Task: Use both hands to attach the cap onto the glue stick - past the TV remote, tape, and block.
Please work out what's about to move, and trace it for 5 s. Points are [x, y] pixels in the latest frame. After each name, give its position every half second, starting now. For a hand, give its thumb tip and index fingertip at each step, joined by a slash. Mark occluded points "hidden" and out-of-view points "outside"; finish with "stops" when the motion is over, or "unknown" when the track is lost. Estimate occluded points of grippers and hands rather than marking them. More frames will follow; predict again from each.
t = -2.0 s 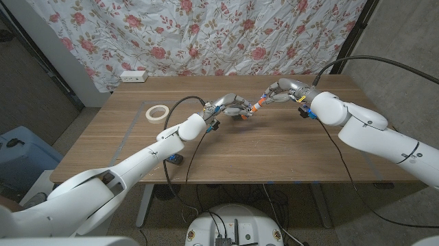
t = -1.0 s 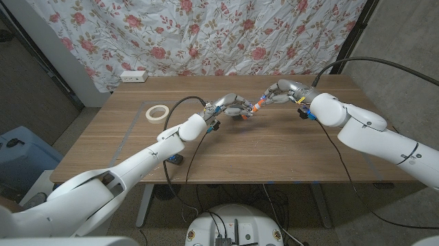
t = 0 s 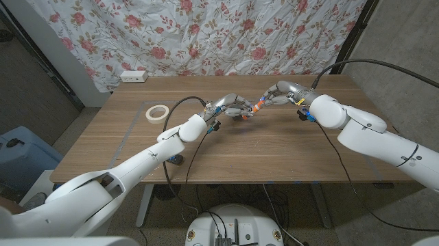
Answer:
right robot hand: [263, 104]/[261, 98] [261, 105]/[260, 99] [260, 106]/[259, 100] [259, 106]/[258, 101] [258, 107]/[257, 101] [258, 107]/[258, 99] [258, 107]/[257, 96] [256, 105]/[257, 93] [252, 101]/[258, 89] [254, 98]/[260, 86] [254, 98]/[261, 87]

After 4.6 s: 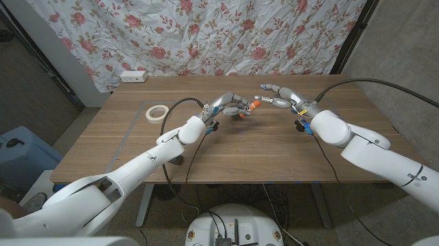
right robot hand: [254, 98]/[261, 85] [254, 99]/[261, 87] [254, 99]/[262, 88] [253, 101]/[262, 91] [252, 102]/[260, 93] [251, 104]/[259, 95] [249, 105]/[257, 96] stops

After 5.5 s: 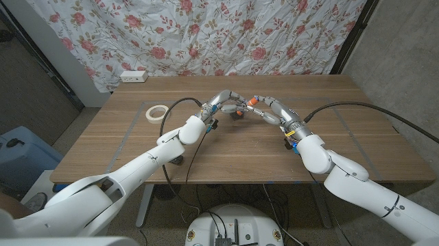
right robot hand: [246, 107]/[254, 97] [245, 106]/[253, 97] [244, 105]/[251, 97] [244, 105]/[250, 97] [245, 105]/[251, 97] [246, 105]/[252, 97] [248, 105]/[254, 98] [250, 104]/[255, 97] [254, 99]/[259, 93] [258, 94]/[263, 90] [263, 91]/[267, 87]

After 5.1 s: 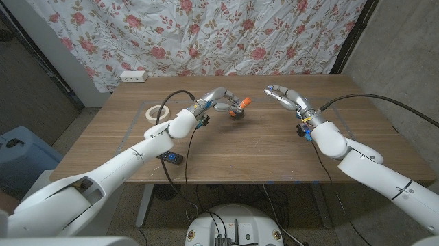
orange glue stick cap: [246, 102] [240, 103] [235, 105] [231, 108] [228, 112] [225, 118] [223, 123] [221, 128] [220, 132] [218, 135] [216, 135]
glue stick with orange base: [238, 109] [232, 109] [227, 110] [223, 112] [219, 115] [217, 120] [215, 124] [213, 127] [212, 130] [210, 132] [209, 132]
left robot hand: [241, 111]/[239, 105] [235, 112]/[233, 105] [229, 113]/[228, 106] [224, 115]/[224, 108] [220, 118]/[221, 111] [217, 123]/[219, 116] [214, 126]/[217, 120] [212, 130]/[215, 124] [210, 133]/[214, 127] [208, 135]/[212, 128] [207, 135]/[211, 128]
right robot hand: [264, 90]/[268, 87] [268, 87]/[271, 86] [273, 85]/[275, 85] [280, 82]/[280, 85] [286, 81]/[283, 85] [290, 81]/[285, 86] [293, 81]/[287, 87] [294, 84]/[287, 89] [294, 86]/[287, 91] stops

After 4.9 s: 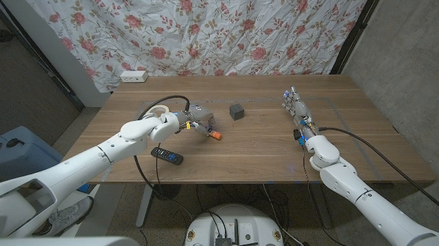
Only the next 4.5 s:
left robot hand: [207, 135]/[211, 128] [206, 135]/[211, 128] [205, 136]/[211, 128] [204, 137]/[212, 128] [205, 136]/[213, 125] [206, 132]/[212, 121] [207, 129]/[212, 117] [208, 122]/[209, 110] [207, 113]/[204, 101] [204, 102]/[199, 93]

